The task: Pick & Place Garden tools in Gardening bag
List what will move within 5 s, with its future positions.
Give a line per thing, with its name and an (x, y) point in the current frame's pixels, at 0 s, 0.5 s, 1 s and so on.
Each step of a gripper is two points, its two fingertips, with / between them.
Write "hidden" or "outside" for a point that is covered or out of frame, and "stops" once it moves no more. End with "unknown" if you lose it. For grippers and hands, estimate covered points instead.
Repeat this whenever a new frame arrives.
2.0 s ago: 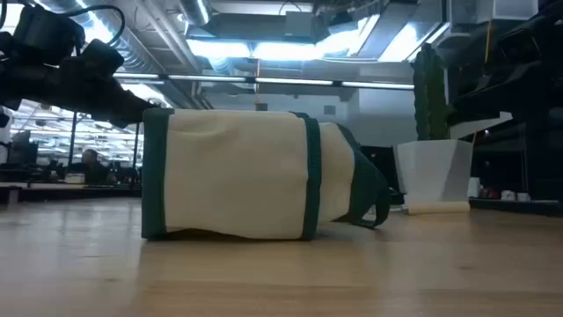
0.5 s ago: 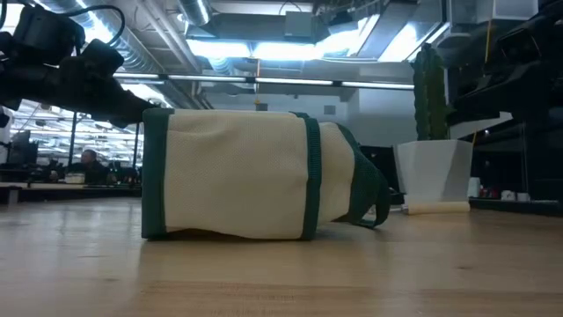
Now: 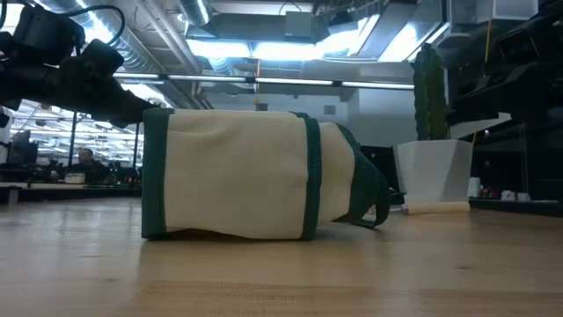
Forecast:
robot's right gripper: (464, 92)/(452, 95) (464, 92)/(452, 96) (464, 92)/(452, 95) (470, 61)/(456, 66) (503, 59)/(481, 65) (463, 76)/(443, 83) (478, 104)/(461, 113) (499, 124)/(487, 132) (476, 122)/(471, 132) (463, 122)/(459, 132) (458, 118)/(454, 128)

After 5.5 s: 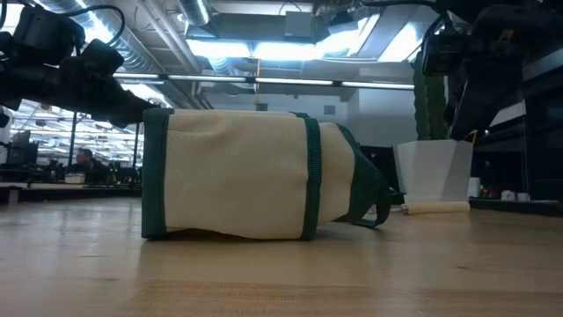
robot's right gripper: (458, 118)/(454, 128) (452, 114)/(448, 124) (453, 115)/(449, 125) (457, 114)/(452, 125) (445, 103)/(441, 114) (457, 96)/(448, 108) (439, 112)/(426, 114) (428, 114)/(418, 117) (421, 148)/(415, 147) (421, 186)/(411, 178) (425, 209)/(415, 200)

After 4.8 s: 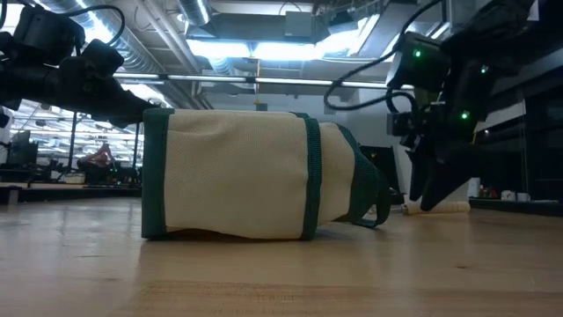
hand rake with wooden handle: (416, 207) (415, 206) (413, 202) (411, 199) (410, 185) (409, 171) (411, 166) stops
robot's left gripper: (163, 115)/(158, 111) (163, 115)/(158, 111) (163, 115)/(158, 111) (163, 115)/(158, 111) (163, 115)/(158, 111) (163, 115)/(158, 111) (163, 115)/(158, 111) (162, 115)/(157, 110) (163, 111)/(160, 99) (161, 59)/(147, 42) (180, 32)/(153, 15)
robot's right gripper: (424, 202)/(413, 193) (428, 210)/(422, 206) (427, 210)/(425, 209) (411, 195)/(409, 195) (401, 168)/(397, 169) (407, 160)/(401, 161) (413, 162)/(406, 163) stops

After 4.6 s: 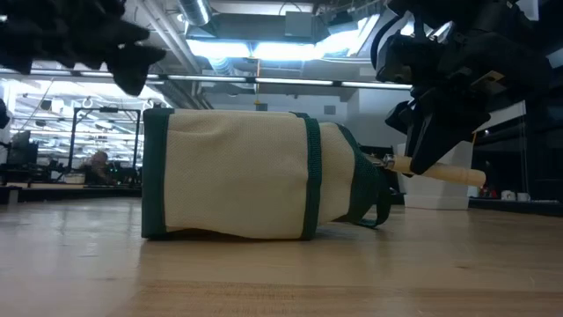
cream and green canvas gardening bag: (259, 174) (259, 174) (262, 175) (265, 174) (259, 148) (255, 92) (254, 81) (245, 116) (232, 152) (257, 160) (312, 138)
hand rake with wooden handle: (414, 166) (413, 165) (413, 165) (413, 165) (410, 163) (408, 173) (393, 162) (374, 157) (356, 150) (340, 100) (334, 34)
robot's left gripper: (162, 52)/(147, 35) (190, 44)/(163, 30) (184, 137)/(157, 138) (184, 153)/(174, 156) (192, 121)/(192, 121) (196, 73)/(196, 73) (203, 61)/(203, 61) (201, 69)/(200, 70) (205, 81)/(199, 82) (220, 71)/(212, 69) (250, 34)/(250, 26)
robot's right gripper: (413, 160)/(407, 162) (412, 159)/(406, 161) (412, 159)/(406, 162) (412, 160)/(406, 162) (409, 156)/(402, 158) (407, 168)/(404, 170) (379, 148)/(376, 152) (369, 158)/(370, 160) (352, 146)/(354, 149) (326, 86)/(328, 91) (326, 12)/(325, 19)

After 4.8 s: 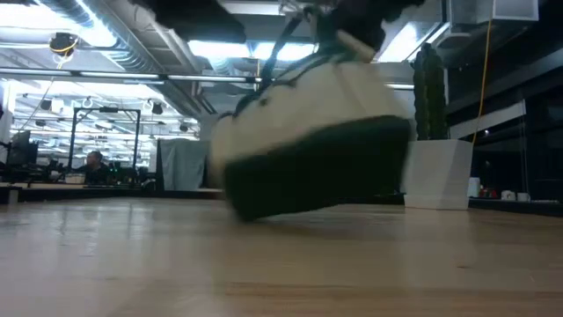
cream and green canvas gardening bag: (311, 138) (313, 137) (314, 136) (315, 136) (318, 126) (310, 124) (288, 136) (286, 134) (279, 133) (270, 135) (268, 135)
hand rake with wooden handle: (333, 37) (335, 29) (338, 21) (341, 12) (356, 28) (367, 42) hidden hidden hidden hidden hidden
robot's left gripper: (244, 38)/(241, 31) (272, 39)/(276, 30) (292, 22)/(294, 12) (302, 32)/(306, 26) (299, 13)/(299, 13) (292, 3)/(292, 3) (281, 12)/(282, 12) outside (260, 12)/(260, 12) outside outside
robot's right gripper: (321, 18)/(320, 25) (332, 7)/(331, 15) outside/(332, 4) outside (355, 2)/(351, 11) (364, 33)/(362, 40) (324, 32)/(326, 39) (288, 62)/(292, 72) (281, 44)/(287, 62) (303, 54)/(304, 76) (310, 61)/(309, 81)

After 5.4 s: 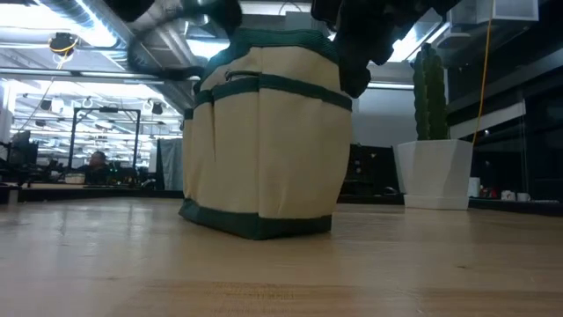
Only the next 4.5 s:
cream and green canvas gardening bag: (267, 135) (267, 135) (267, 135) (263, 134) (252, 136) stops
robot's left gripper: outside (127, 83)/(105, 56) (151, 168)/(140, 170) (201, 169)/(202, 176) (206, 155)/(209, 161) (193, 123)/(195, 126) (188, 104)/(189, 106) stops
robot's right gripper: (312, 70)/(309, 86) (375, 107)/(364, 121) (377, 92)/(360, 107) (332, 69)/(318, 86) (403, 93)/(384, 104) (535, 93)/(512, 109) outside outside outside outside

